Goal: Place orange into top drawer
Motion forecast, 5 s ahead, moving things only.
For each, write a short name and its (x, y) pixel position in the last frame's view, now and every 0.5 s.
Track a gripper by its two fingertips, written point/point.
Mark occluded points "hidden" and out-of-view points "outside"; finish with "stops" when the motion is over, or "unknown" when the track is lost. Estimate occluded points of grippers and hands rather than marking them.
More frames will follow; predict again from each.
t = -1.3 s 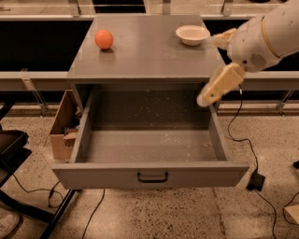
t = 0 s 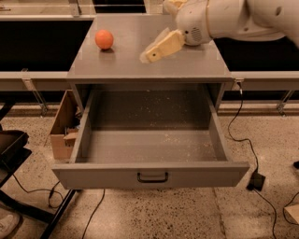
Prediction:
robot gripper: (143, 59)/(164, 5) (127, 53)/(152, 7) (112, 48)/(139, 10) (99, 45)/(127, 16) (96, 45)/(122, 21) (92, 45)/(116, 21) (85, 42)/(108, 21) (83, 39)/(104, 21) (86, 39)/(106, 23) (89, 41)/(105, 27) (92, 44)/(103, 31)

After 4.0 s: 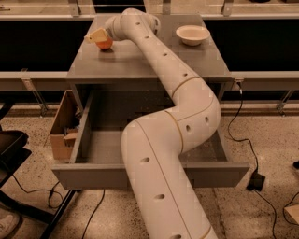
orange: (104, 40) (104, 40) (103, 40) (103, 40) (103, 40) (103, 39) (108, 32) (117, 27) (133, 40) (152, 57) (171, 73)
robot gripper: (86, 39)/(106, 23) (89, 41)/(105, 27) (92, 44)/(103, 31) (94, 46)/(102, 34) (94, 46)/(102, 35) (93, 44)/(101, 33) (98, 38)/(107, 27) (106, 34)/(115, 22) (122, 47)/(131, 35) (141, 63)/(150, 50) (160, 78)/(169, 66)

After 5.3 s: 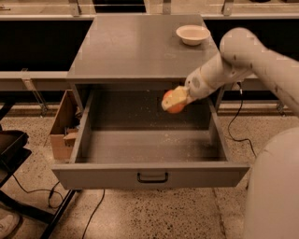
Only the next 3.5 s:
orange: (174, 102) (171, 122) (171, 129) (171, 129) (168, 135) (164, 143) (162, 151) (162, 148)
robot gripper: (164, 106)/(172, 95) (161, 126)/(170, 116) (161, 133)/(170, 123) (161, 133)/(169, 123) (159, 132)/(171, 123) (157, 131)/(175, 123) (156, 131)/(176, 123) (154, 122)/(174, 114)

